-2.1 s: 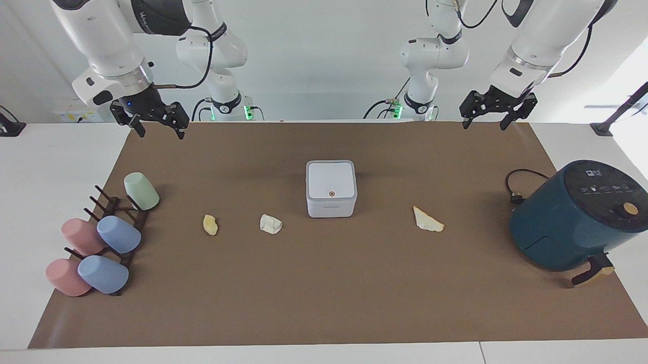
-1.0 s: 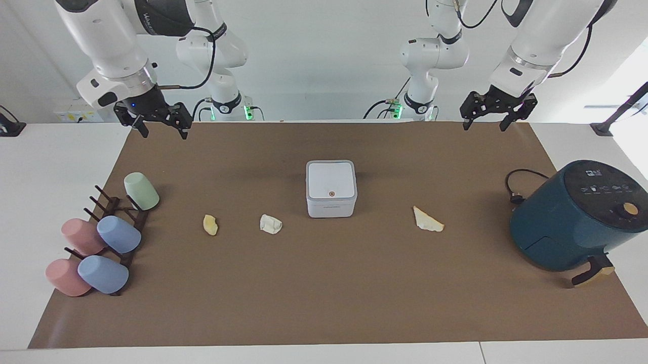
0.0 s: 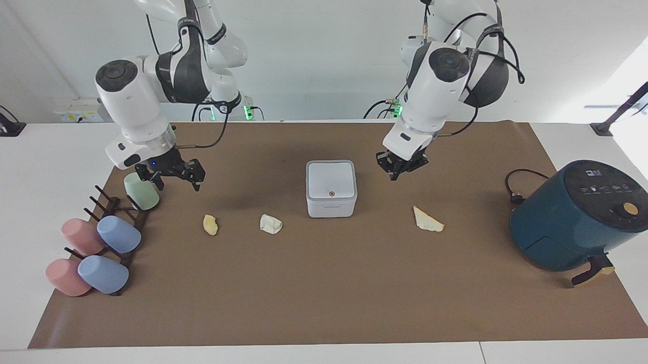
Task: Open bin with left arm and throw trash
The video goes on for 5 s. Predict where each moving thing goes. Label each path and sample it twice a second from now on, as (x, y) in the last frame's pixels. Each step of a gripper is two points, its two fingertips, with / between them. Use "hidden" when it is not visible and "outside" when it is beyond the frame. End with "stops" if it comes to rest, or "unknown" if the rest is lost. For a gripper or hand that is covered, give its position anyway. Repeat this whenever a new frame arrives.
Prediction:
white bin lid: (331, 179) (331, 179) (331, 179) (331, 179) (331, 179) (331, 179) (331, 179) (330, 158) stops
small yellow food scrap: (210, 224) (210, 224) (210, 225) (214, 223) (229, 210) (252, 190) (268, 179) (272, 172) (301, 165) (313, 171) (314, 177)
robot's left gripper: (391, 180)/(392, 180) (352, 202)/(352, 202) (341, 200)/(341, 200) (334, 198)/(335, 198) (334, 199)/(334, 199) (333, 199)/(334, 199) (334, 199)/(334, 199) (355, 184)/(355, 184) (409, 164)/(411, 165) (425, 178)/(451, 177) (432, 220)/(450, 206)
robot's right gripper: (164, 190)/(197, 190) (185, 215)/(213, 215) (196, 223)/(220, 218) (209, 222)/(212, 221) (229, 204)/(230, 204) (255, 182)/(257, 182) (269, 173)/(271, 173) (273, 167)/(274, 167) (300, 160)/(302, 160) (317, 165)/(319, 165) (304, 166)/(327, 163)

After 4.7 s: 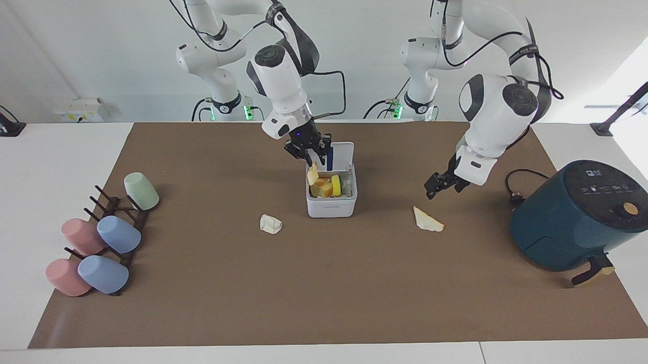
crumpled white paper: (270, 224) (270, 224) (270, 224) (270, 224) (271, 224) (268, 219) (263, 204) (259, 180) (257, 166) (279, 163) (315, 165)
triangular cream food scrap: (426, 220) (426, 220) (426, 220) (428, 221) (417, 218) (382, 207) (339, 192) (339, 190) stops
robot's left gripper: (431, 197)/(457, 191) (429, 229)/(441, 211) (424, 233)/(431, 213) (425, 229)/(428, 221) (428, 230)/(432, 223) (361, 205)/(366, 203) (334, 190)/(339, 189) (330, 190)/(344, 189) (327, 182)/(356, 180) (373, 179)/(403, 175) (445, 160)/(477, 160)
robot's right gripper: (312, 166)/(323, 164) (295, 168)/(323, 165) (255, 205)/(284, 199) (259, 229)/(285, 217) (267, 231)/(277, 225) (270, 225)/(270, 224) (262, 207)/(262, 207) (257, 182)/(257, 181) (254, 166)/(254, 166) (276, 164)/(277, 164) (317, 169)/(318, 169)

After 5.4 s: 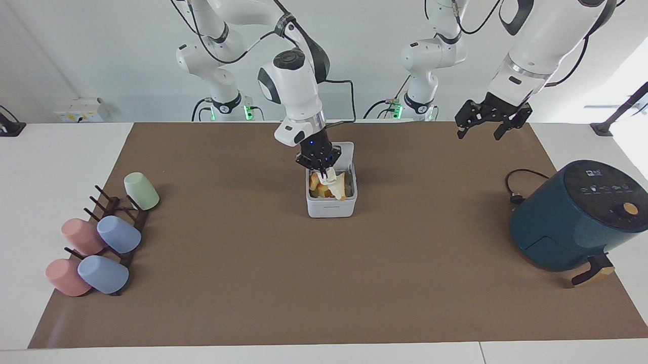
robot's left gripper: (462, 137)/(496, 137) (464, 128)/(497, 128) (469, 126)/(503, 125) (467, 126)/(501, 125) (464, 130)/(499, 129) stops
robot's right gripper: (325, 177)/(326, 177) (332, 179)/(332, 179) (330, 181)/(331, 181) (322, 182)/(323, 182) (323, 182)/(323, 182) (318, 176)/(333, 173) (309, 168)/(339, 163) (248, 177)/(280, 176) (200, 176)/(230, 180) (169, 162)/(201, 167) (156, 147)/(191, 152)

